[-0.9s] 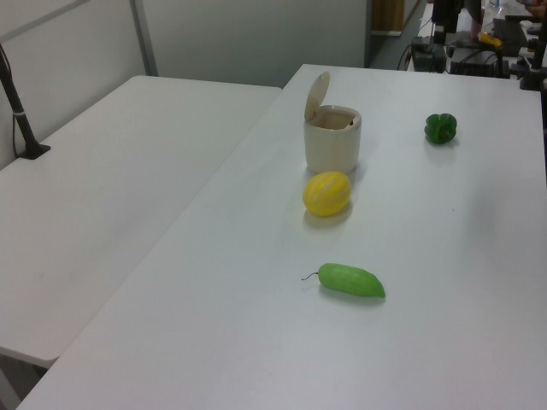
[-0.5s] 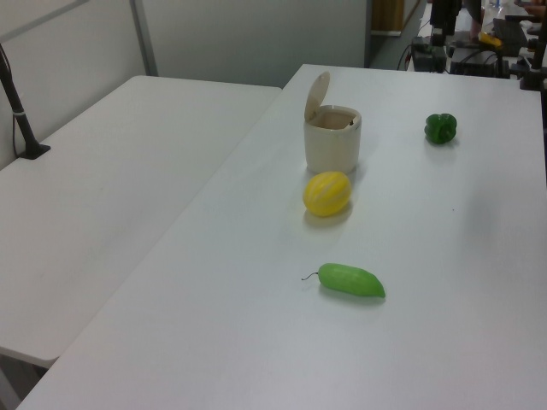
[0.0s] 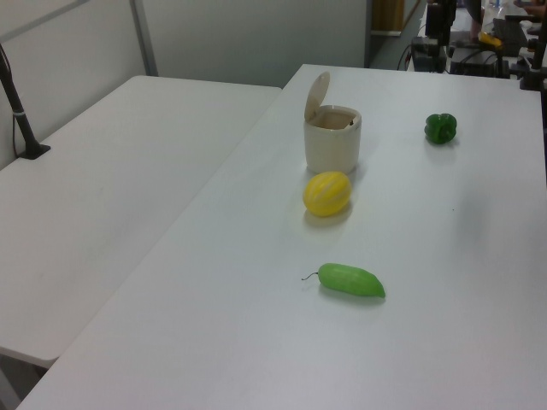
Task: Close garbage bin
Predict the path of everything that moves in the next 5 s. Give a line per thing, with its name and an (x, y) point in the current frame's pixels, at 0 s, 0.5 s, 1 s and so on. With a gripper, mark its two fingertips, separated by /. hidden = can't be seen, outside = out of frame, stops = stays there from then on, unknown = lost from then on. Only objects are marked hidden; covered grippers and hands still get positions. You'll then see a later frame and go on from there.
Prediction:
cream garbage bin lid: (317, 96) (317, 96) (317, 96) (317, 96) (317, 96) (317, 96) (317, 96) (325, 103) (331, 112) (332, 118) (332, 118)
black robot gripper: (431, 44)/(432, 42) (406, 44)/(409, 41) (379, 32)/(381, 30) (348, 9)/(350, 8) (325, 2)/(327, 1) (304, 37)/(307, 34) (313, 71)/(315, 69) (327, 94)/(329, 91) (337, 110)/(338, 108) (341, 120)/(342, 117) (345, 107)/(347, 104)

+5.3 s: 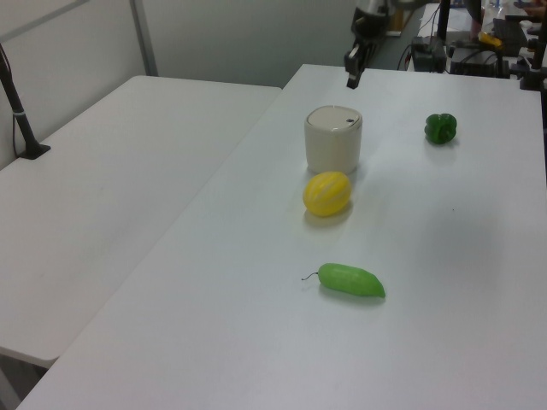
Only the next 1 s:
black robot gripper: (351, 88)/(353, 85) (397, 74)/(399, 71) (422, 63)/(424, 60)

